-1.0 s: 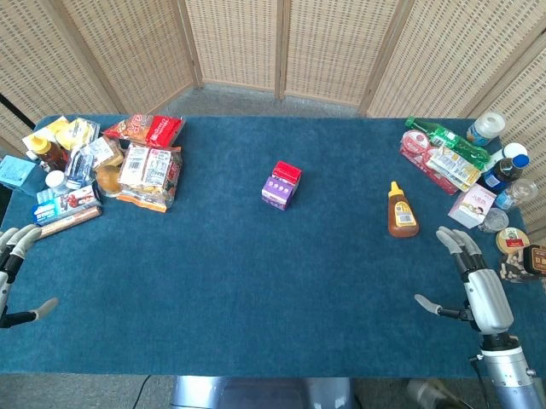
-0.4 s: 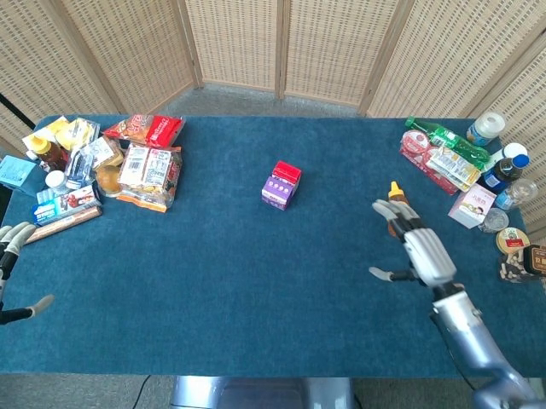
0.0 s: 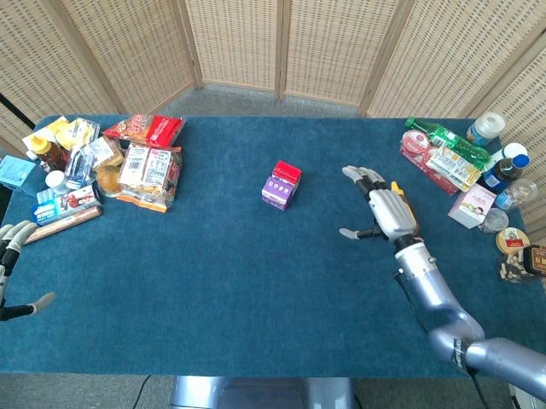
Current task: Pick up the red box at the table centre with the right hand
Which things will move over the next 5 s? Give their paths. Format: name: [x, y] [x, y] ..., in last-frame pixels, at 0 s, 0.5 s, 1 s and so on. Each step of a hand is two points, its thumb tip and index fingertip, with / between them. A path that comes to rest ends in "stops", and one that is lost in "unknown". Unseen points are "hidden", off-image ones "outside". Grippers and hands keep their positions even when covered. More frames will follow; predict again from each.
red and white box: [286, 177] [286, 177] [286, 177] [283, 180] [272, 196] [270, 204] [270, 204] [270, 204] [269, 204] [268, 204] [268, 199]
purple carton: [277, 193] [277, 193] [277, 193] [275, 198] [267, 214] stops
left hand: [55, 295]/[37, 225] [62, 296]/[48, 227] [60, 295]/[44, 226] [59, 293]/[44, 225] [62, 295]/[47, 226] [64, 296]/[50, 227] [64, 295]/[50, 227] [65, 295]/[52, 227] stops
right hand: [340, 230]/[343, 170] [322, 199]/[335, 141] [302, 197]/[314, 144] [282, 214]/[289, 161] [270, 257]/[265, 199] [289, 253]/[286, 195] [281, 233]/[285, 179] [272, 225]/[280, 174] [267, 221]/[276, 173] [265, 220]/[270, 183] [266, 217]/[270, 176]

